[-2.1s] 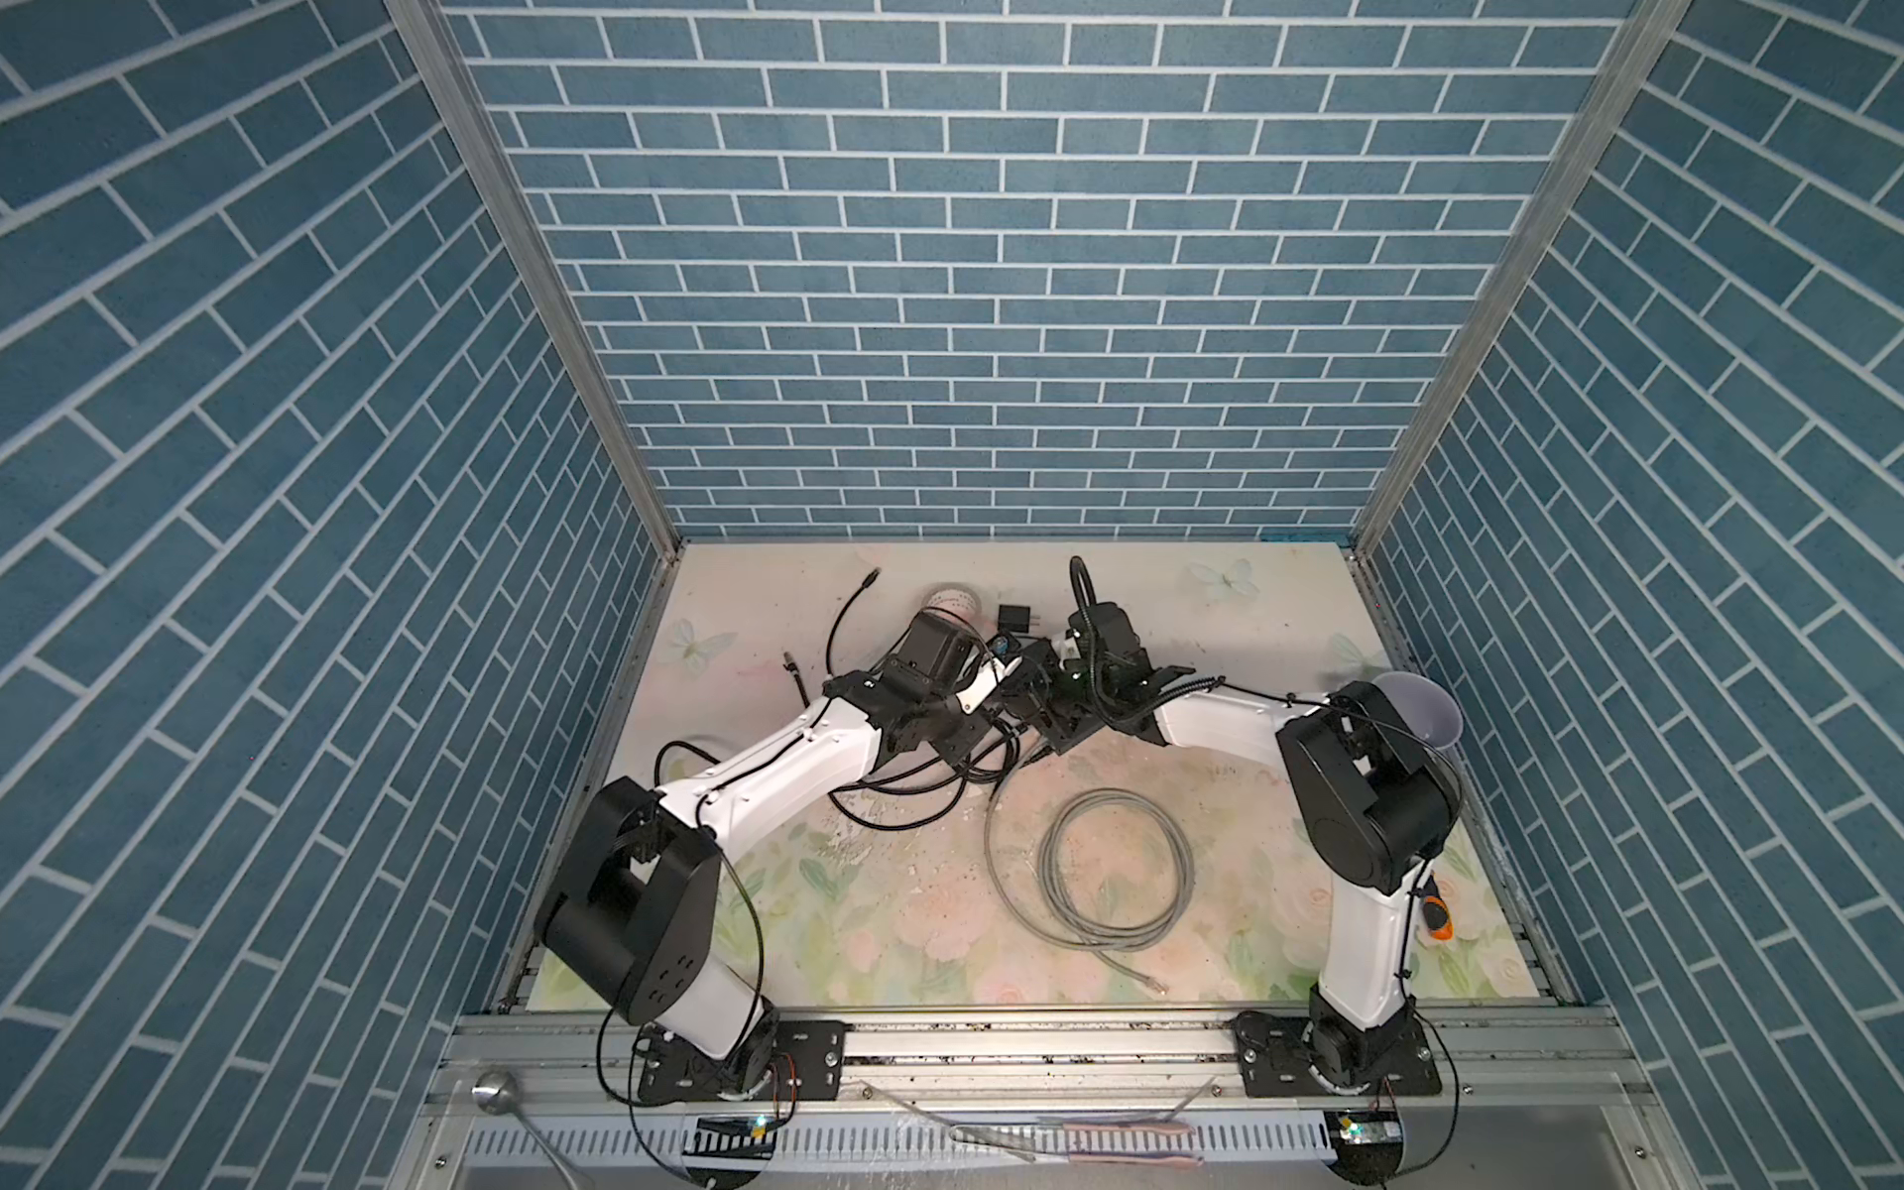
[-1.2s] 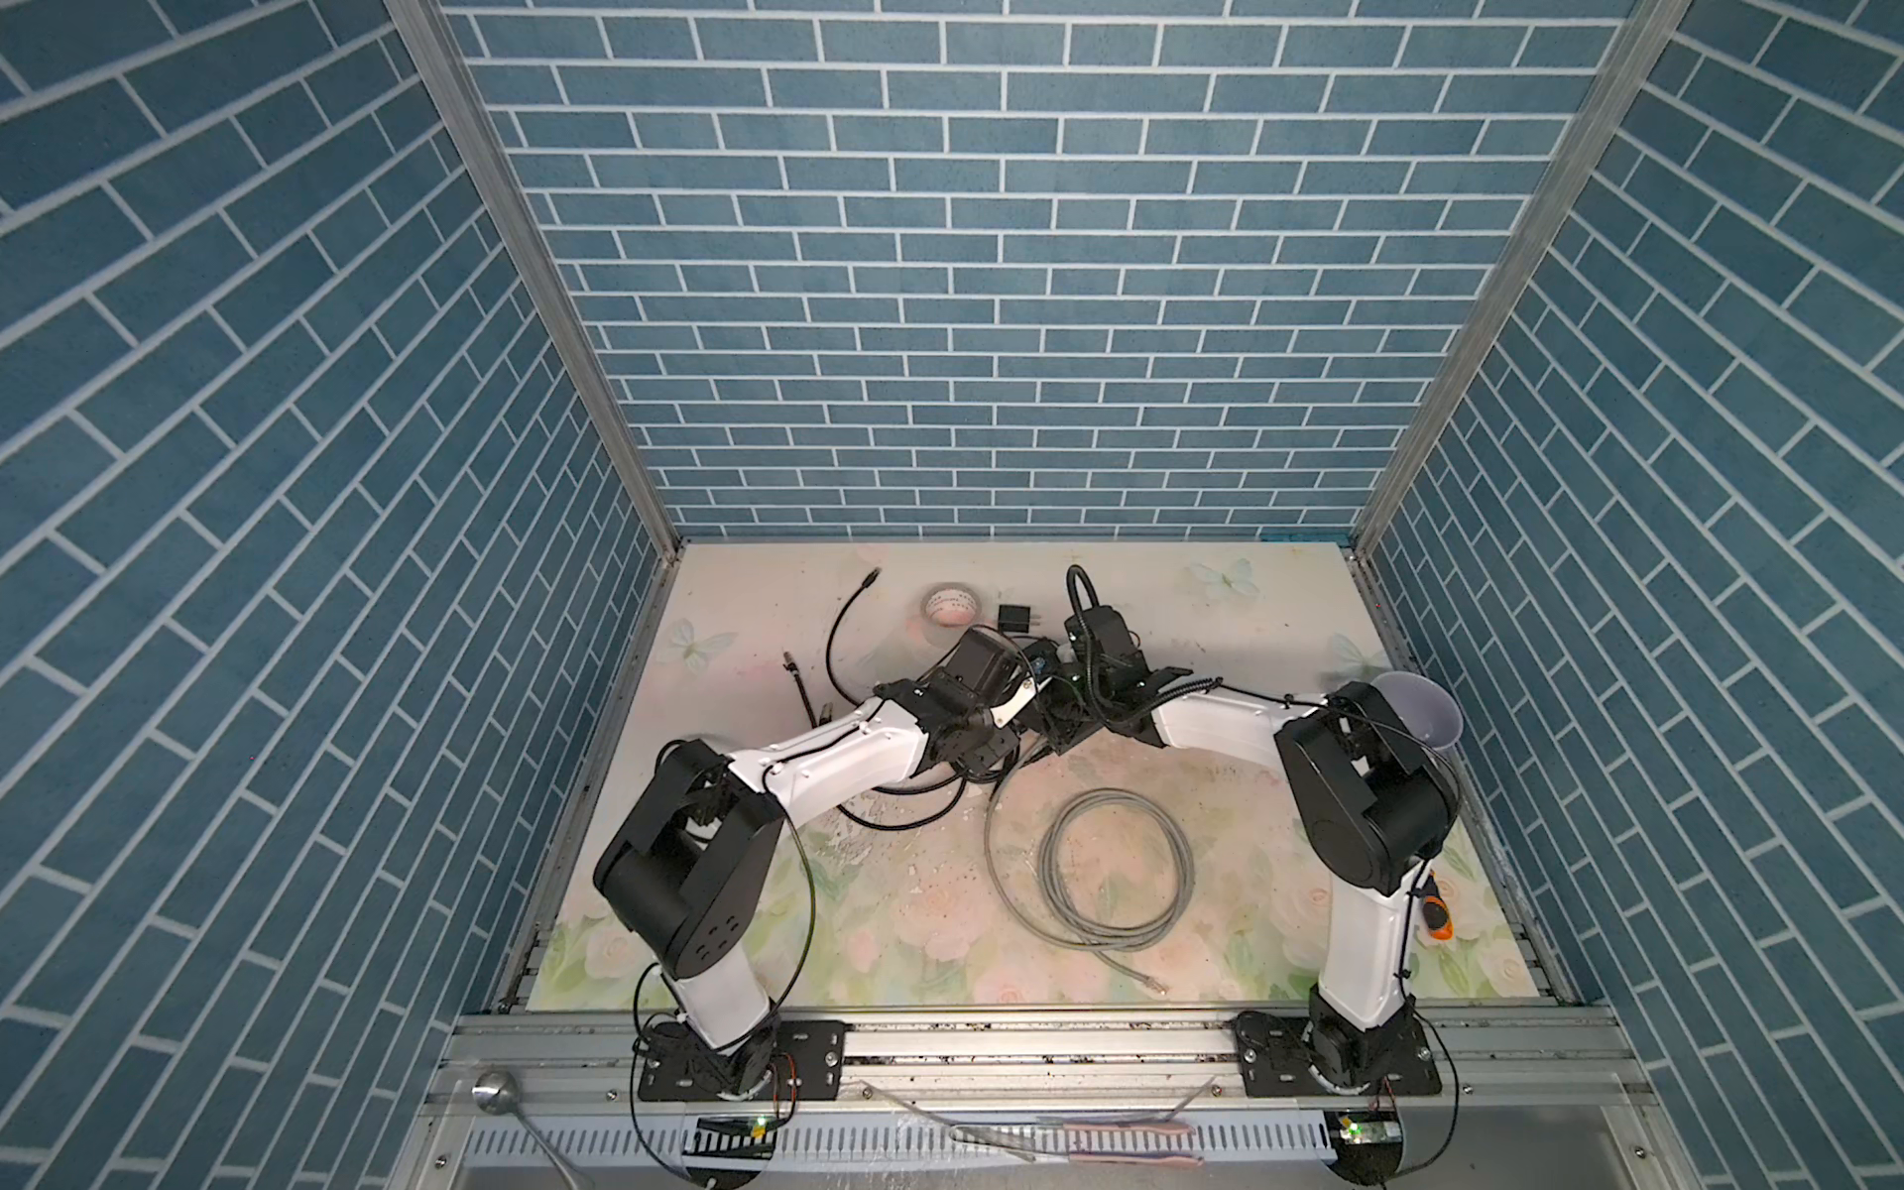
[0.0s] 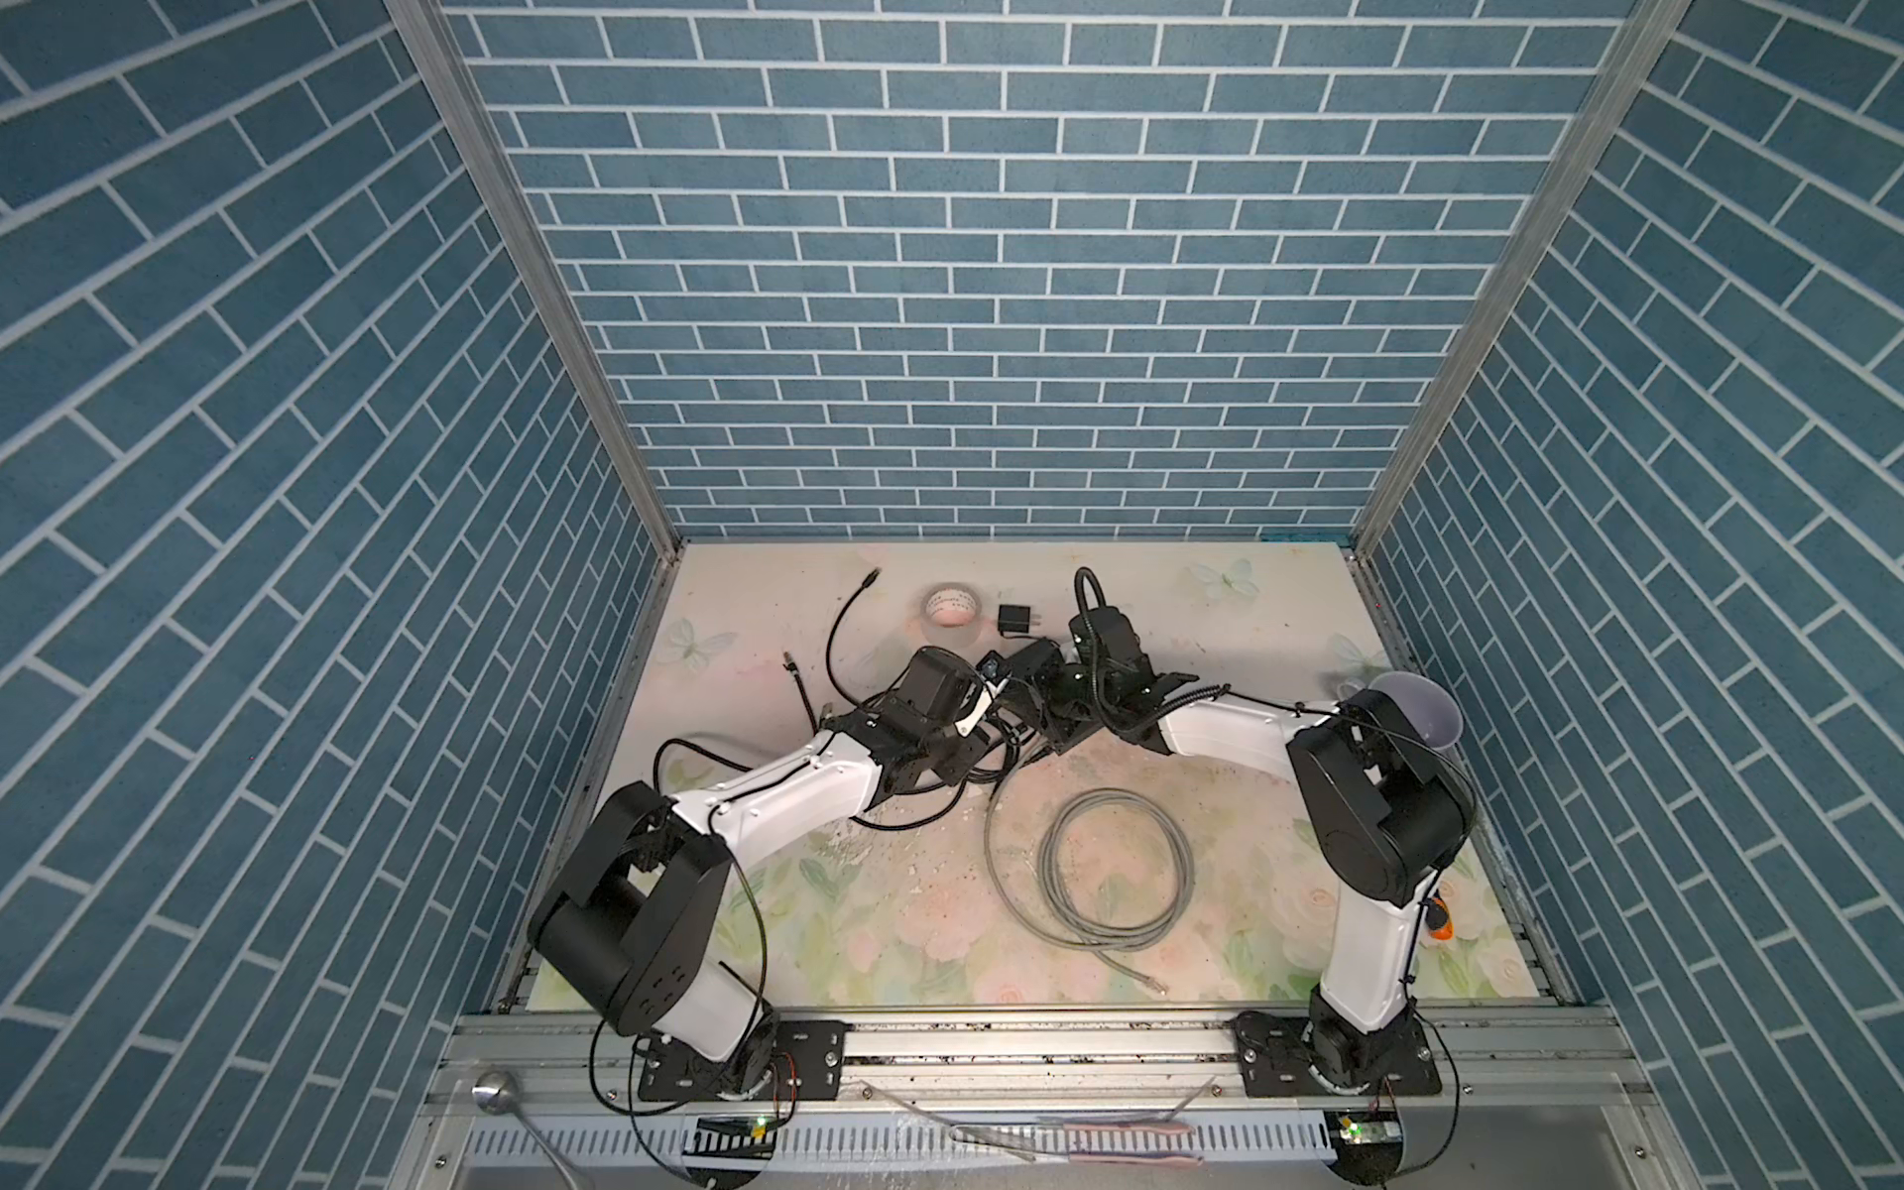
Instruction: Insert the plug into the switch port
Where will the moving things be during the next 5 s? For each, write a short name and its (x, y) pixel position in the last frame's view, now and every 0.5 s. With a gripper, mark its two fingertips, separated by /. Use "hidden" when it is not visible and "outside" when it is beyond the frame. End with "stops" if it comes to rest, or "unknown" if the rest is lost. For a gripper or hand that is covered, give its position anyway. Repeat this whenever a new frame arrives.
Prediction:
robot's right gripper: (997, 693)/(1000, 698) (996, 689)/(998, 695) (1033, 691)/(1045, 708) (1012, 710)/(1018, 714) (990, 704)/(994, 707) (990, 702)/(992, 705) (997, 697)/(997, 699) (1006, 709)/(1007, 711) (1000, 709)/(1001, 712) stops

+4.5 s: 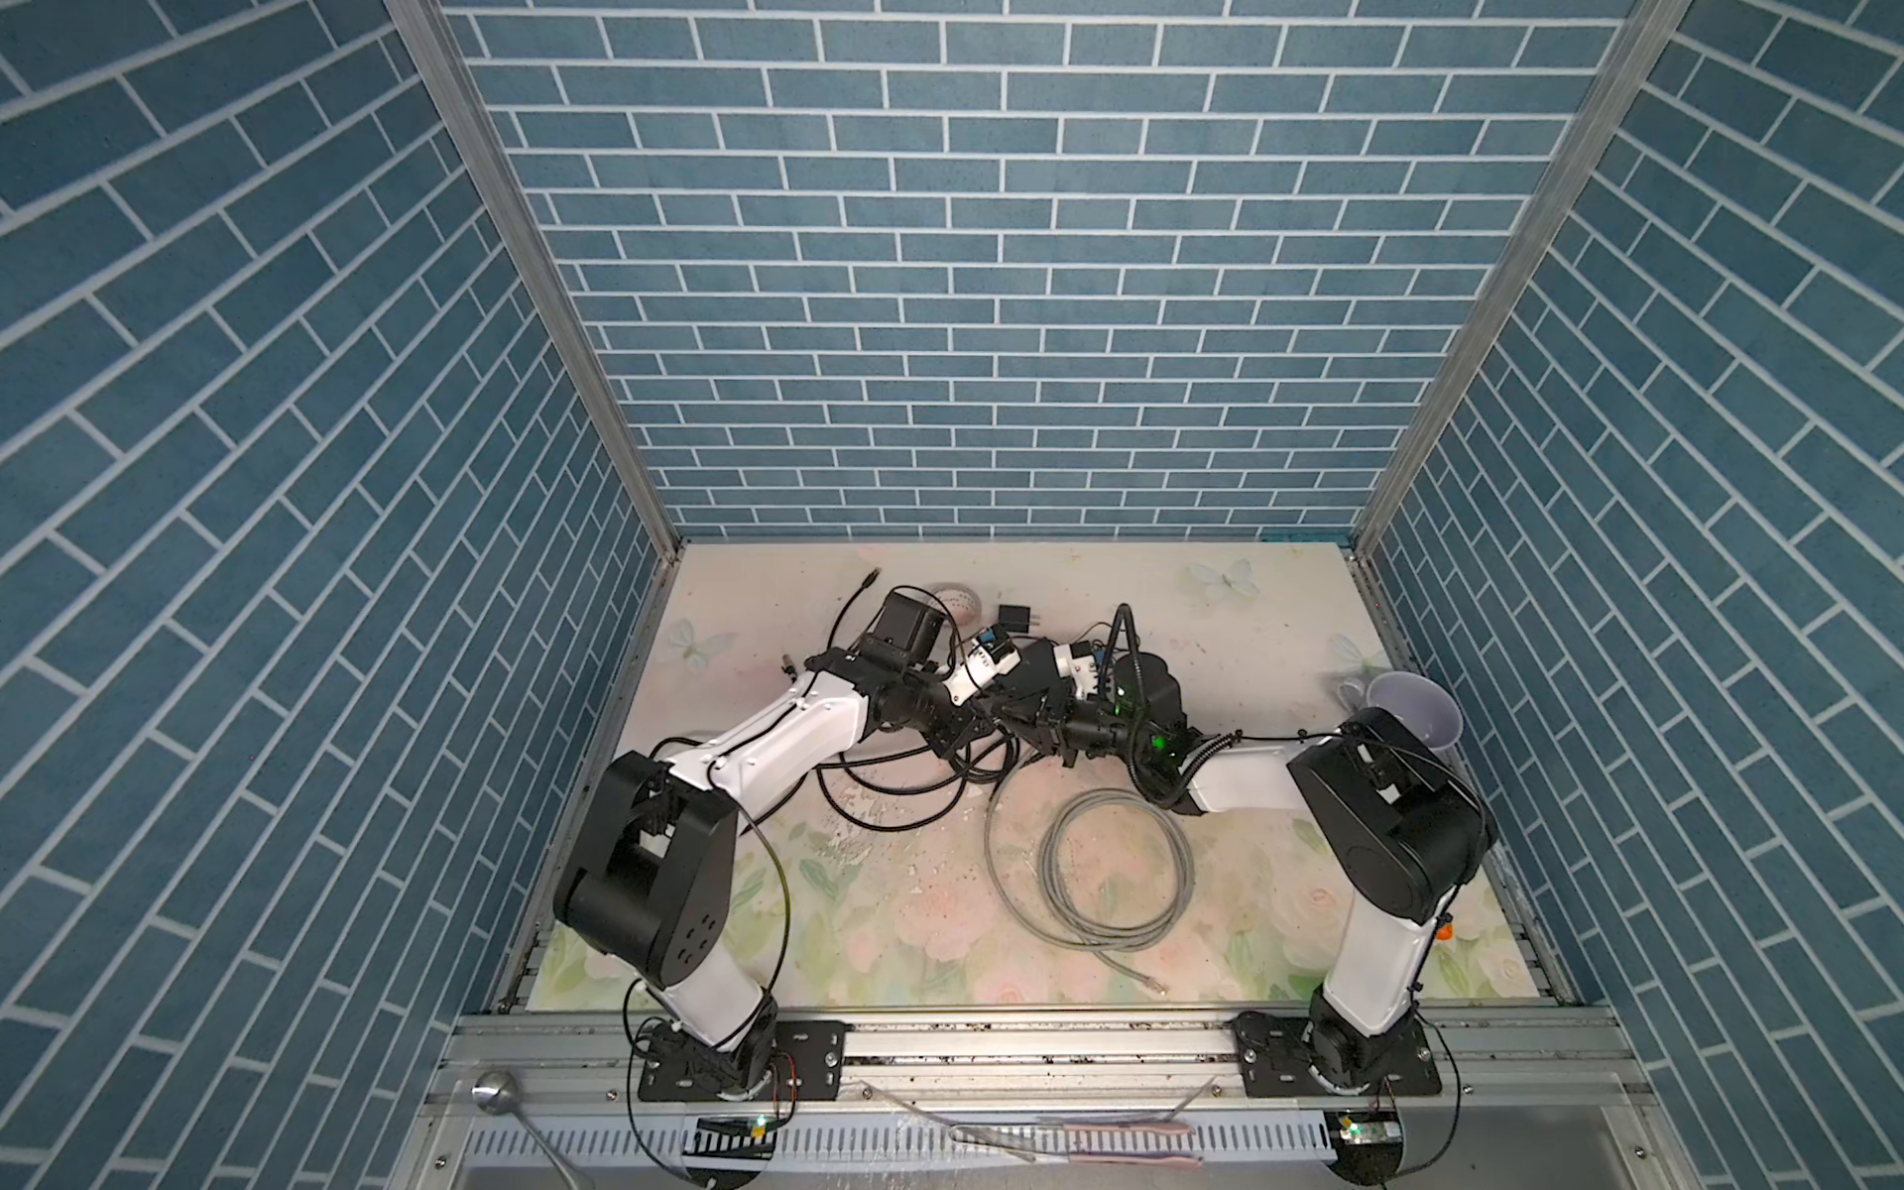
robot's right gripper: (993, 711)/(994, 714) (991, 713)/(992, 715) (991, 711)/(992, 714) (992, 711)/(993, 716) (1075, 673)/(1094, 688) (1061, 678)/(1088, 685) (1053, 678)/(1079, 683) (1050, 678)/(1074, 683) (1049, 681)/(1073, 685) (1060, 680)/(1086, 682) (1065, 671)/(1089, 673)

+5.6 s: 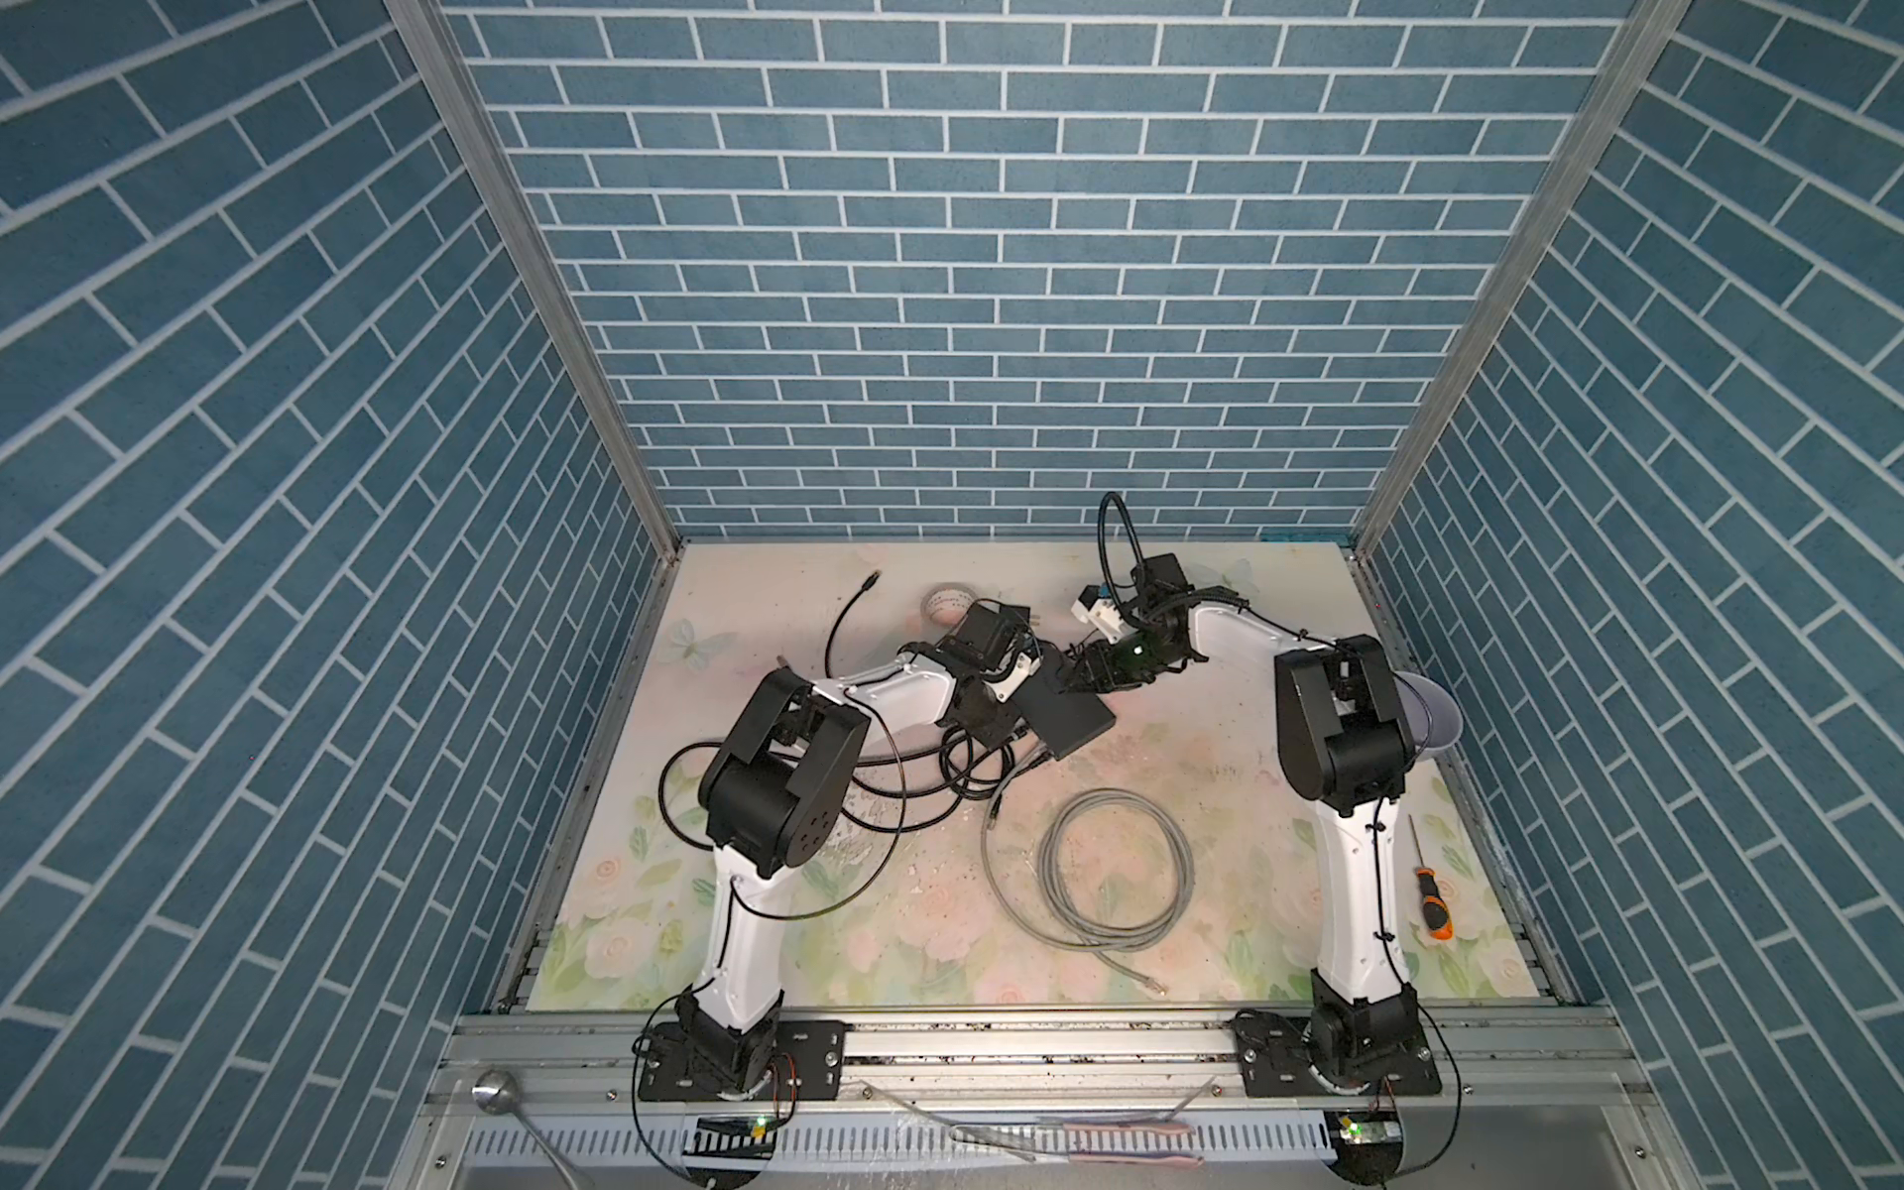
robot's right gripper: (1061, 690)/(1076, 689) (1057, 689)/(1070, 687) (1053, 683)/(1064, 680) (1043, 648)/(1054, 645) (1046, 658)/(1055, 652) stops

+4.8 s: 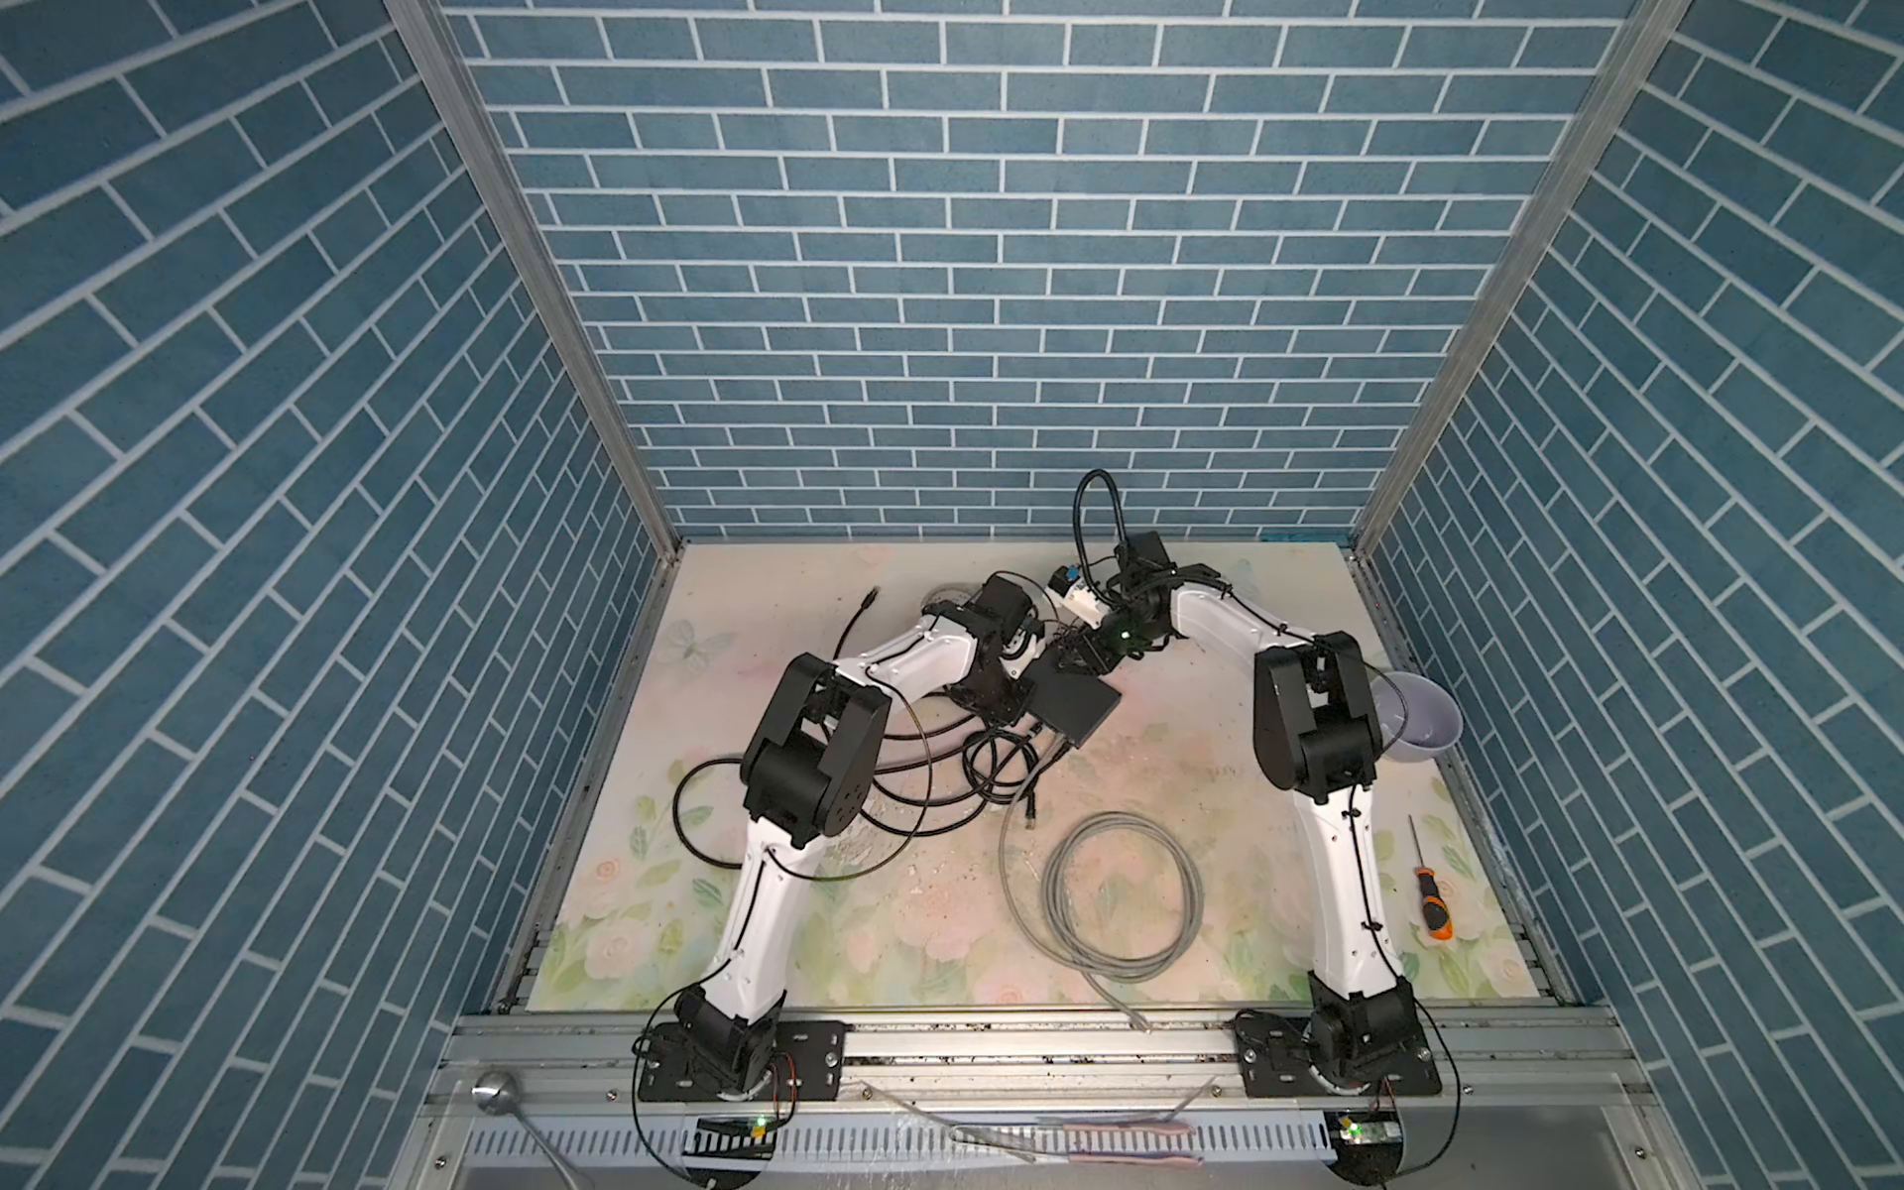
coiled gray ethernet cable: (1110, 892) (1104, 890) (1101, 892) (1101, 892) (1101, 892) (1099, 892) (1098, 891) (1098, 890) (1098, 890) (1098, 890) (1119, 846)
small coiled black cable: (1000, 765) (976, 759) stops
robot's left gripper: (1013, 714)/(1019, 717) (991, 699)/(1008, 706) (983, 679)/(1002, 690) (985, 708)/(997, 717) (976, 720)/(983, 726) (980, 721)/(982, 724) (980, 720)/(982, 722) (964, 687)/(983, 702) (1049, 743)/(1072, 763) (1055, 829)/(1083, 852) (1086, 802)/(1091, 806)
robot's right gripper: (1049, 673)/(1058, 664) (1049, 680)/(1066, 678) (1048, 683)/(1067, 684) (1047, 687)/(1066, 689) (1047, 687)/(1065, 689) (1052, 700)/(1068, 699) (1053, 704)/(1071, 702) (1085, 650)/(1110, 655) (1129, 708)/(1161, 719) (1155, 744)/(1190, 758) (1161, 747)/(1196, 760)

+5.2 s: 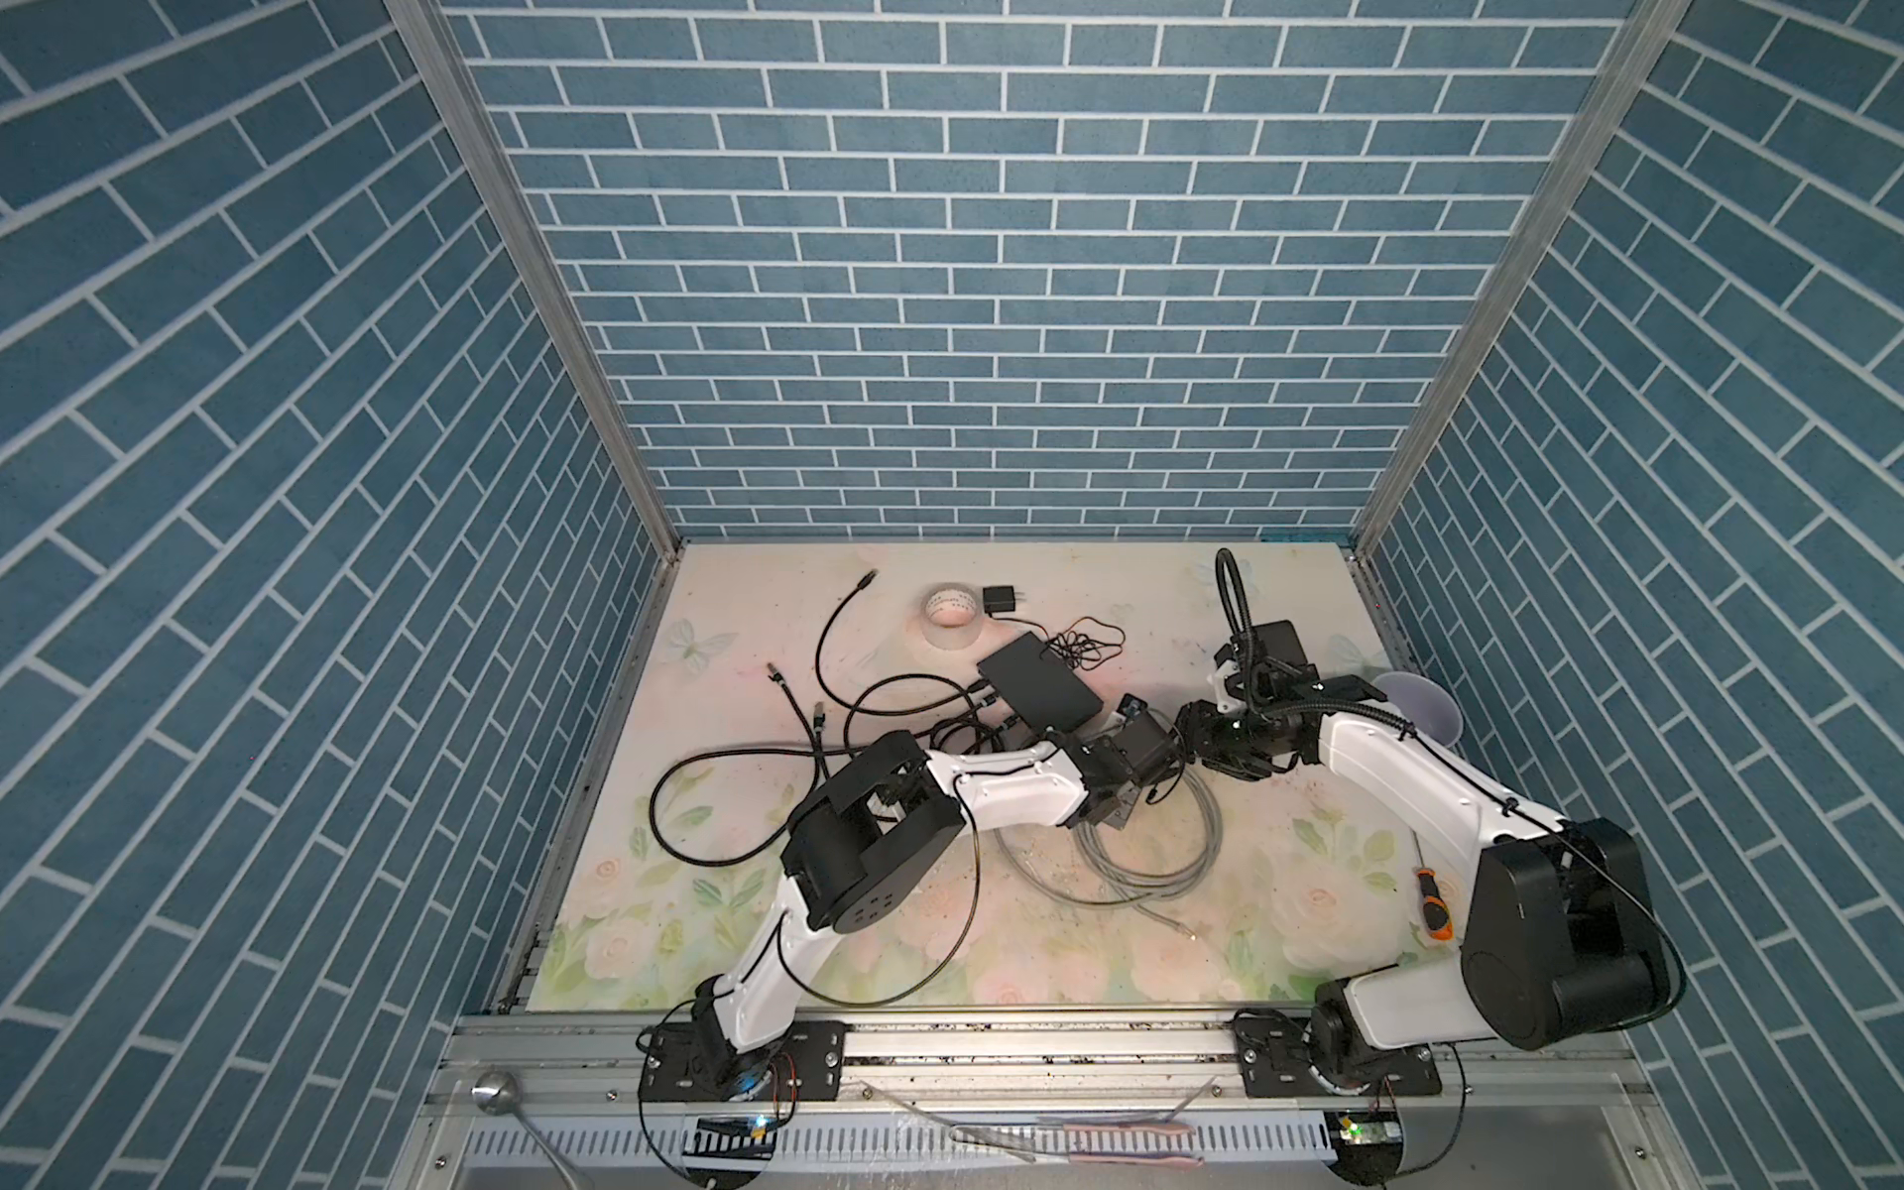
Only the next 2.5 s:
robot's left gripper: (1090, 775)/(1101, 780) (1049, 699)/(1115, 733) (854, 660)/(929, 672) (762, 720)/(833, 728) (755, 700)/(825, 705) (756, 694)/(826, 699)
robot's right gripper: (1165, 746)/(1201, 760) (1175, 740)/(1239, 762) (1209, 730)/(1281, 748) (1233, 718)/(1307, 729) (1275, 711)/(1346, 726) (1270, 701)/(1340, 713)

